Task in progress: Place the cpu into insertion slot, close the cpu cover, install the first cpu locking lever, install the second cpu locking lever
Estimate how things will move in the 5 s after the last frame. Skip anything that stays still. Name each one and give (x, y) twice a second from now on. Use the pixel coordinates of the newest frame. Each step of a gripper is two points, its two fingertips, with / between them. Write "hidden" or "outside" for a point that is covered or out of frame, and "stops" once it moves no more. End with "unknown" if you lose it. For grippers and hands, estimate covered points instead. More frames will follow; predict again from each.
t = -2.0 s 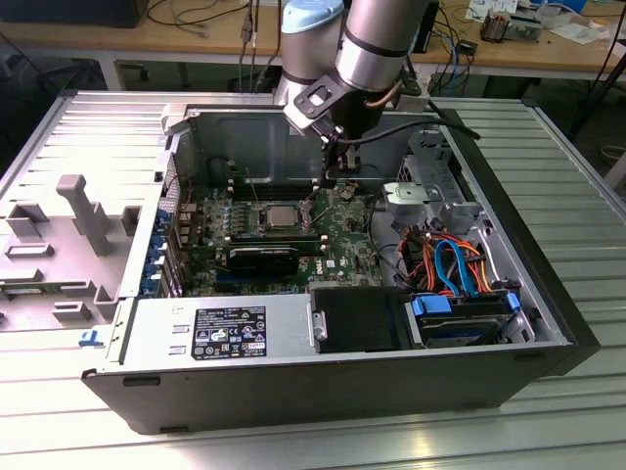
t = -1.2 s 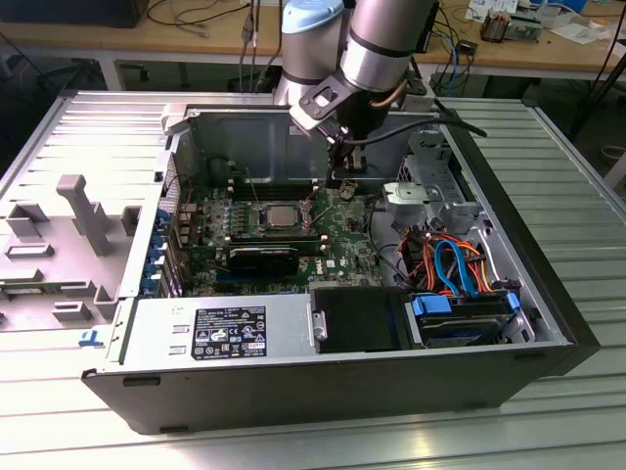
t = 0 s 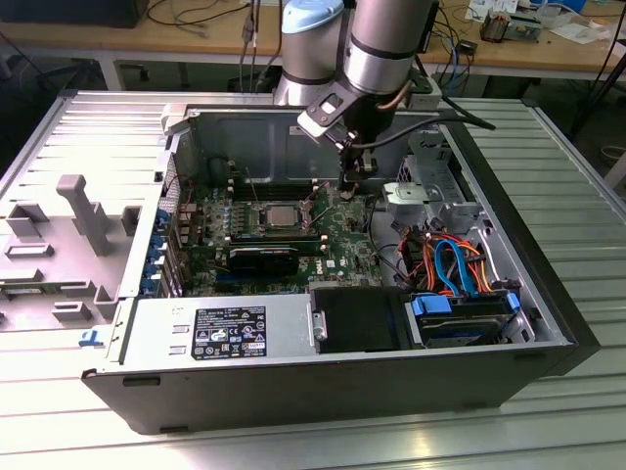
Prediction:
metal CPU socket cover: (319, 204) (318, 203) (316, 203) (315, 202) (313, 201) (311, 201) stops
gripper: (345, 188)/(344, 188) (344, 189)/(344, 189) (342, 191)/(342, 191) (336, 190)/(336, 190) (329, 190)/(329, 189) (326, 190)/(326, 189) (324, 190)/(324, 189) (323, 190)/(323, 189) (322, 190)/(322, 189) stops

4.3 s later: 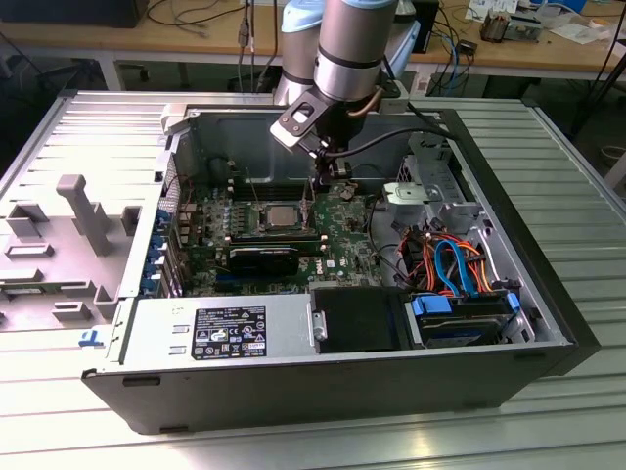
metal CPU socket cover: (307, 201) (307, 200) (306, 200) (304, 200) (298, 203) (285, 213) stops
gripper: (321, 190)/(320, 189) (319, 190)/(319, 190) (317, 190)/(317, 190) (315, 190)/(315, 190) (314, 190)/(314, 190) (313, 190)/(313, 190) (313, 190)/(313, 190) (312, 190)/(312, 190) (312, 191)/(312, 191) (309, 191)/(309, 191) (306, 192)/(306, 192)

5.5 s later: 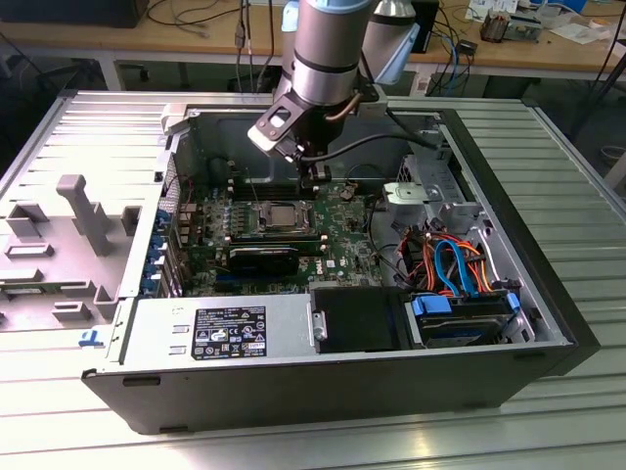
gripper: (304, 193)/(304, 192) (303, 194)/(303, 193) (302, 194)/(302, 194) (301, 195)/(301, 194) (300, 195)/(300, 195) (299, 196)/(299, 195) (297, 197)/(297, 196) (293, 199)/(293, 199) stops

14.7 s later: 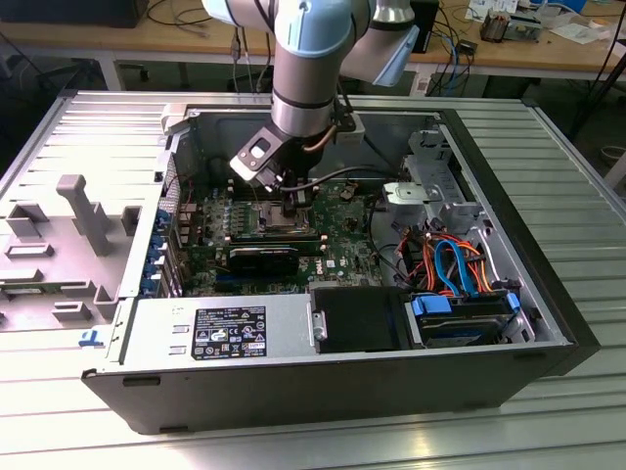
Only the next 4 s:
gripper: (288, 213)/(288, 213) (288, 214)/(288, 214) (287, 215)/(287, 214) (286, 215)/(285, 214) (285, 213)/(285, 213) (279, 208)/(279, 207) (272, 209)/(272, 208) stops

